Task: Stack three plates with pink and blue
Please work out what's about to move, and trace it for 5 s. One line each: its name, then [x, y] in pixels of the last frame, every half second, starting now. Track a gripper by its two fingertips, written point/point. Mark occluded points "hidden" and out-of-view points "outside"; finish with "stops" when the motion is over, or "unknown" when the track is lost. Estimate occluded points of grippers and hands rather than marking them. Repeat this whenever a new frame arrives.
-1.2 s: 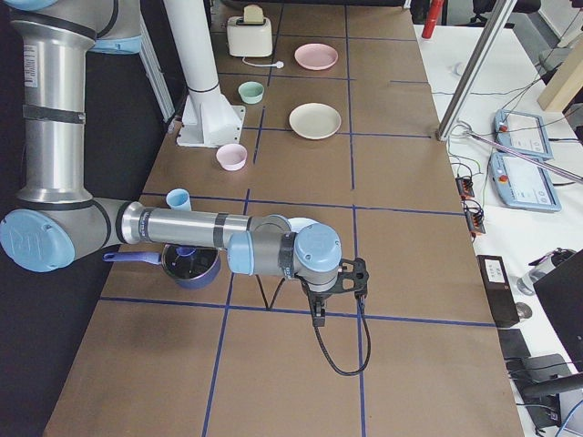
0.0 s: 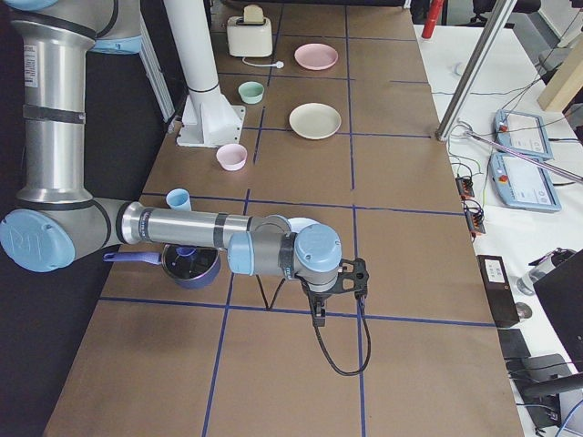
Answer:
pink plate: [316, 56] [316, 56] [316, 56] [316, 56] [316, 56] [316, 56] [316, 56] [316, 56] [317, 53] [319, 58] [323, 68]
left gripper: [319, 326]/[319, 319] [319, 326]/[319, 318] [319, 325]/[319, 318] [320, 325]/[320, 318] [320, 325]/[320, 318] [321, 324]/[321, 317] [322, 324]/[322, 316] [324, 322]/[324, 315] [327, 318]/[327, 311] [325, 310]/[325, 303] [320, 300]/[321, 293]
right gripper: outside outside outside [323, 21]/[323, 17] [319, 35]/[319, 31] [316, 41]/[316, 38] [315, 46]/[315, 42] [314, 47]/[314, 44] [314, 40]/[314, 38] [315, 45]/[315, 42] [316, 54]/[316, 51]

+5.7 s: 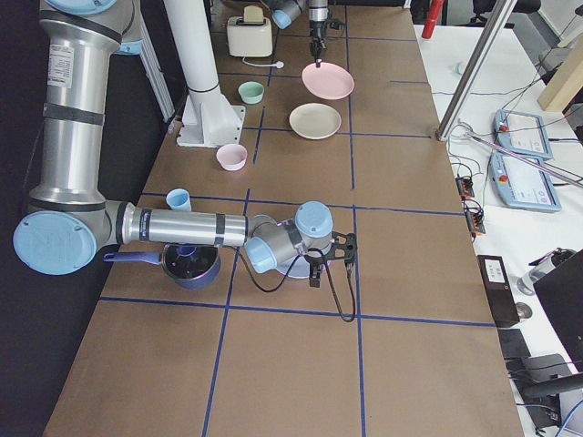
pink plate: [328, 81] [322, 96] [317, 112] [314, 119] stops
blue plate: [301, 248] [301, 248] [301, 248] [301, 248] [301, 248] [301, 248] [302, 247] [309, 237] [324, 207] [347, 159] [342, 135]
left gripper: [314, 287]/[315, 280] [314, 286]/[314, 278] [313, 285]/[314, 277] [309, 288]/[310, 280] [303, 295]/[304, 285] [299, 295]/[301, 285] [298, 290]/[300, 282] [301, 278]/[302, 271] [312, 245]/[314, 239] [331, 197]/[333, 191] [328, 166]/[330, 161]
right gripper: [318, 67]/[318, 65] [314, 79]/[312, 76] [310, 91]/[307, 87] [310, 91]/[306, 88] [314, 81]/[311, 77] [317, 76]/[313, 72] [317, 74]/[315, 70] [318, 68]/[317, 65] [320, 56]/[320, 52] [327, 36]/[327, 33] [331, 28]/[331, 25]

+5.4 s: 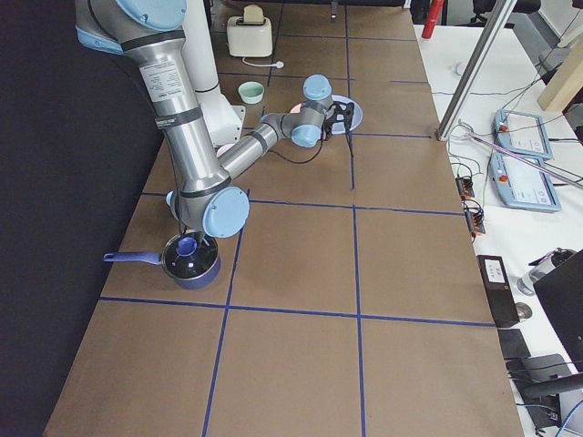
blue plate: [339, 115] [326, 113] [320, 116] [315, 118] stops
left gripper: [325, 140]/[327, 136] [314, 132]/[316, 128] [311, 132]/[313, 128] [308, 132]/[311, 127] [320, 139]/[321, 134] [331, 157]/[331, 151] [338, 204]/[338, 198] [345, 251]/[344, 244] [347, 293]/[346, 286] [330, 315]/[330, 308] [328, 319]/[328, 312]

